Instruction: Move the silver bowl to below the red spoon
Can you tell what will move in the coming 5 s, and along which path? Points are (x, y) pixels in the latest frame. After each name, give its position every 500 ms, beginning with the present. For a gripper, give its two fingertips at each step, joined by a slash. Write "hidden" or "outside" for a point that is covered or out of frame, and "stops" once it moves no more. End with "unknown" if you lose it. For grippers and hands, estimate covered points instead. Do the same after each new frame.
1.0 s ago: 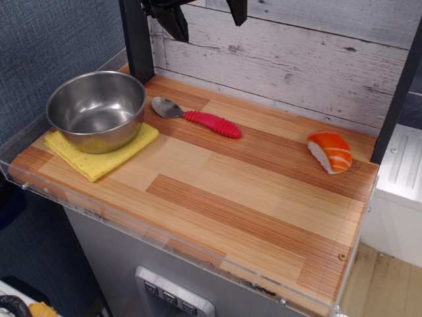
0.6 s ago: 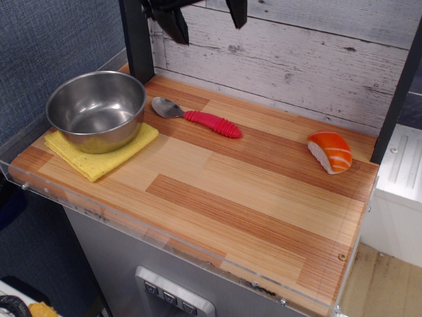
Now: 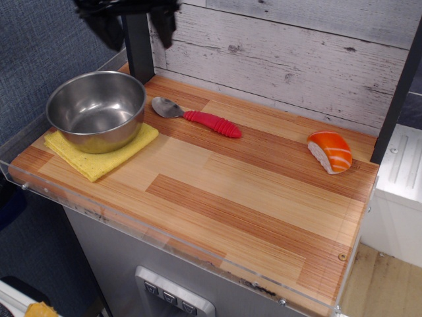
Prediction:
silver bowl: (97, 112) (97, 112) (97, 112) (97, 112) (97, 112) (92, 112) (98, 113) (104, 84) (140, 79) (193, 126) (233, 157)
black robot gripper: (117, 51)/(167, 48) (100, 73)/(144, 73) (94, 106)/(138, 108) (113, 129)/(153, 134) (123, 127)/(150, 137) (127, 117)/(142, 125) (128, 104)/(142, 114) (133, 69)/(150, 79) (174, 65)/(194, 77) (229, 124)/(249, 137) (272, 165)/(291, 179)

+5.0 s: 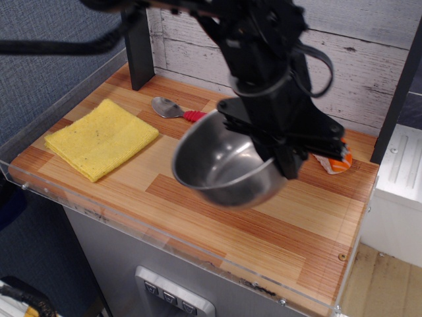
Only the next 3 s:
silver bowl: (233, 157) (250, 179) (255, 176) (256, 182) stops
black robot gripper: (272, 165)/(291, 179) (288, 193)/(306, 207) (293, 200)/(310, 213) (282, 211)/(313, 225) (265, 204)/(316, 223) (268, 151)/(328, 162) (236, 92)/(301, 98)

